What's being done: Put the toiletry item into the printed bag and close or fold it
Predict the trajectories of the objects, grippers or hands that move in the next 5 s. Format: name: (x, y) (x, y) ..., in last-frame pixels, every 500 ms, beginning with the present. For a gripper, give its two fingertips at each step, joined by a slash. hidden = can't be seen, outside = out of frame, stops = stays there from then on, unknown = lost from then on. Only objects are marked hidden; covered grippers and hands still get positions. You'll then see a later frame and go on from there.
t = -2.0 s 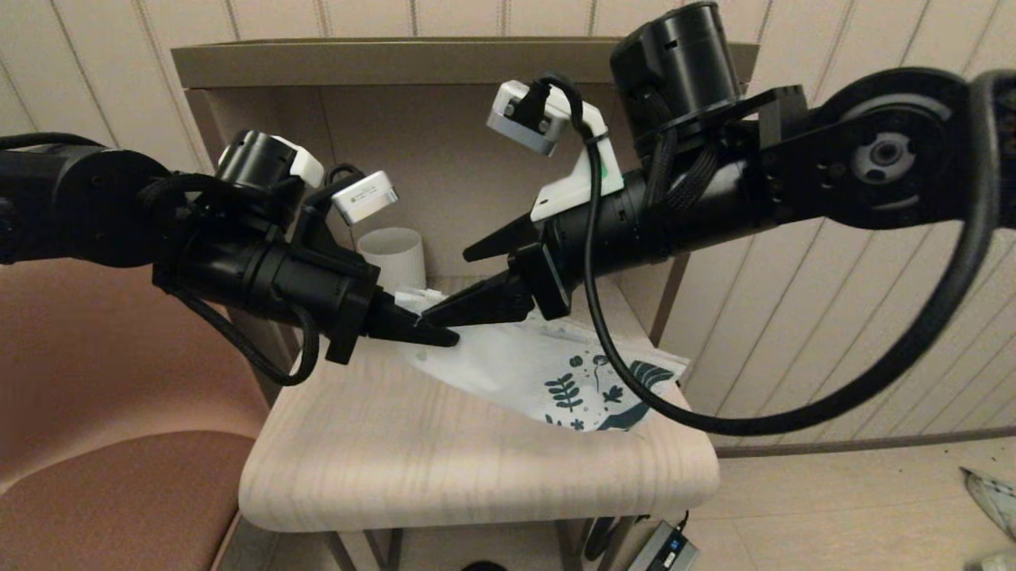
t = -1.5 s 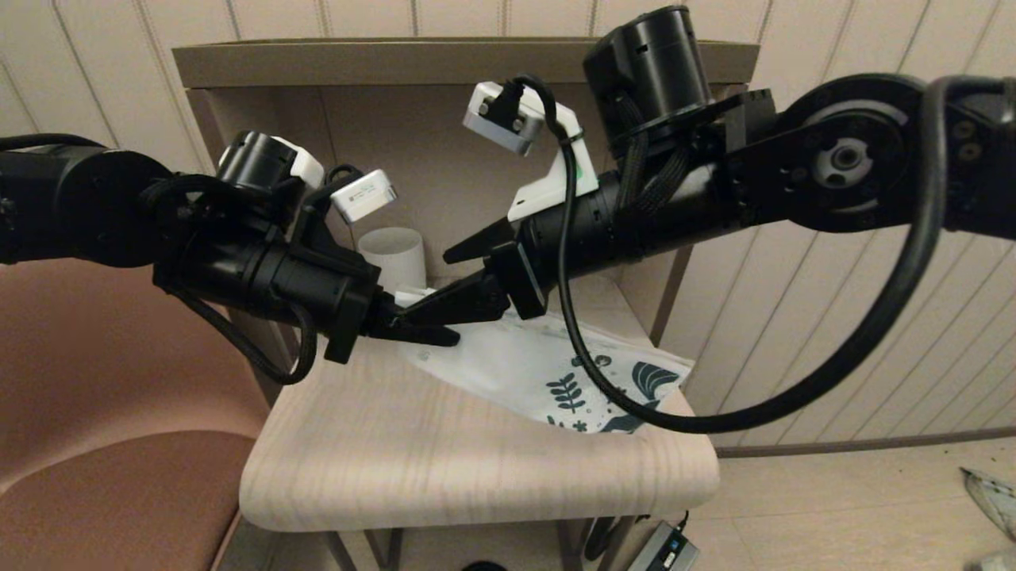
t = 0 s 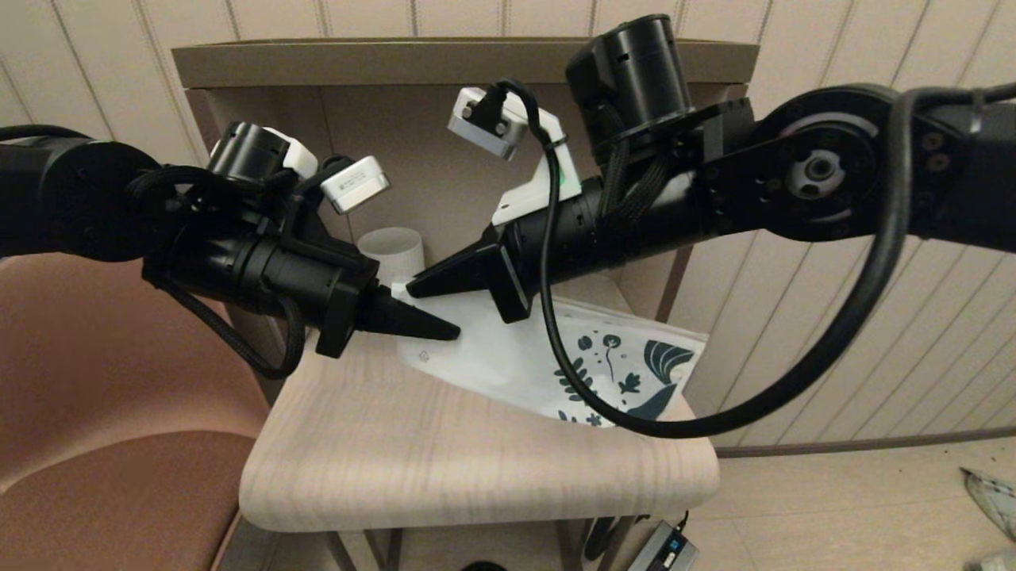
robot's right gripper: (408, 292)/(411, 288) (417, 299)/(420, 295) (439, 307)/(442, 303) (459, 308)/(462, 304) (487, 327)/(489, 323) (539, 337)/(541, 333) (591, 350)/(592, 346) (644, 366)/(645, 362) (660, 377)/(660, 373) (667, 377)/(668, 373) (653, 379)/(657, 358)

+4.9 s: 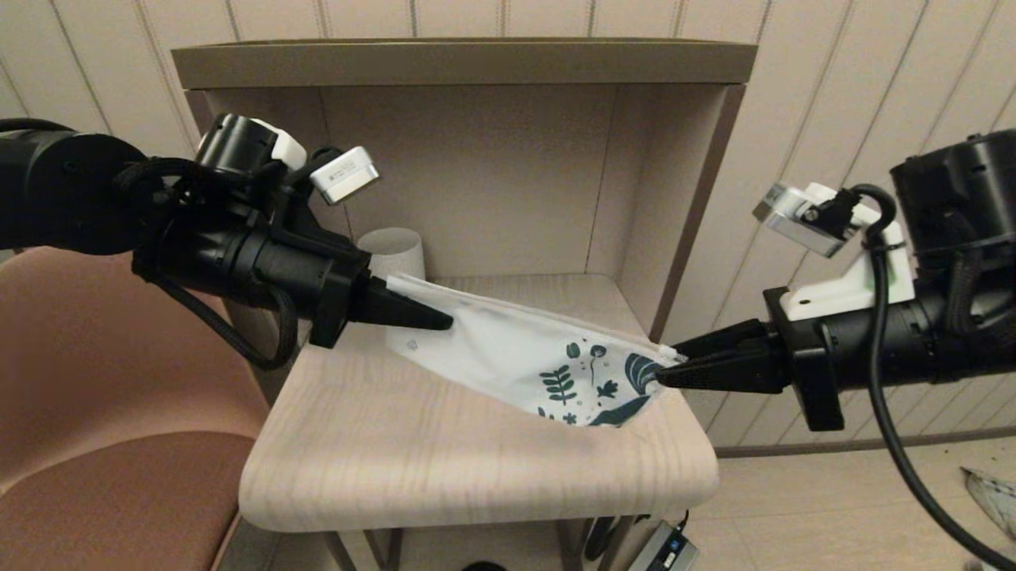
white zip bag with leaf print: (529, 352) (529, 351) (527, 351) (522, 343) (509, 342) (491, 357) (481, 366) stops
robot's left gripper: (451, 317)/(451, 318) (450, 317)/(451, 318) (450, 318)/(450, 319) (451, 318)/(452, 318) (436, 303)/(436, 303) (430, 304)/(436, 312) (405, 276)/(414, 287) (379, 257)/(384, 266) (385, 347)/(384, 348) (285, 441)/(284, 444) outside
robot's right gripper: (657, 380)/(661, 362) (648, 362)/(649, 358) (647, 361)/(647, 357) (640, 373)/(647, 334) (689, 325)/(702, 281) (714, 315)/(725, 268) (715, 326)/(724, 276) (732, 329)/(739, 274) (765, 339)/(763, 275) (834, 325)/(820, 281) outside

